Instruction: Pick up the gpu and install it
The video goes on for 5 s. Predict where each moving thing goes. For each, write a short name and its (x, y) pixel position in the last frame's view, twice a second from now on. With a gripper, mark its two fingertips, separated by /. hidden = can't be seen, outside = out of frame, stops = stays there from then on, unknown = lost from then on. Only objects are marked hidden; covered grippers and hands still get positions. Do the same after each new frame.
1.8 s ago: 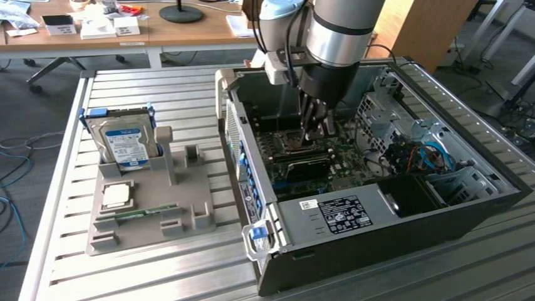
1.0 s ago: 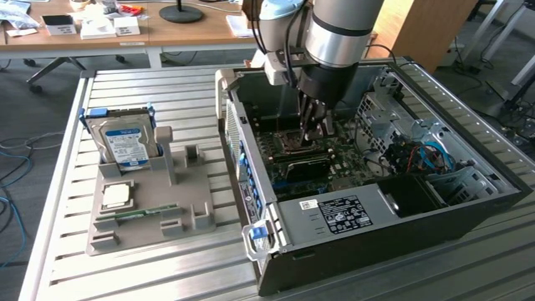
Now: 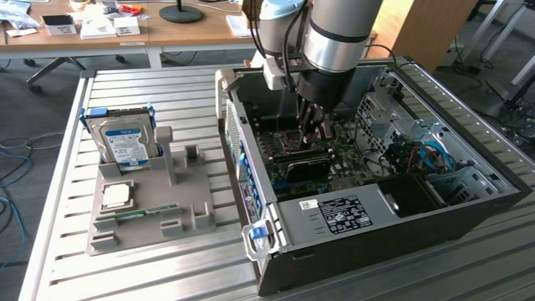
gripper: (304, 147)/(304, 147) (305, 147)/(305, 148) (306, 149)/(306, 149) (305, 152)/(306, 152) (305, 154)/(305, 154) (304, 156)/(304, 156) stops

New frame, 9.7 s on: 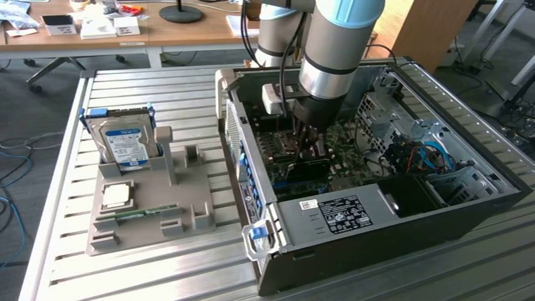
gripper: (301, 161)/(301, 162) (301, 161)/(301, 161) (301, 159)/(301, 160) (302, 157)/(302, 157) (303, 154)/(303, 155) (303, 154)/(303, 154) (303, 152)/(303, 153) (304, 149)/(304, 149) (305, 146)/(305, 147) (305, 144)/(305, 144) (306, 142)/(306, 142)

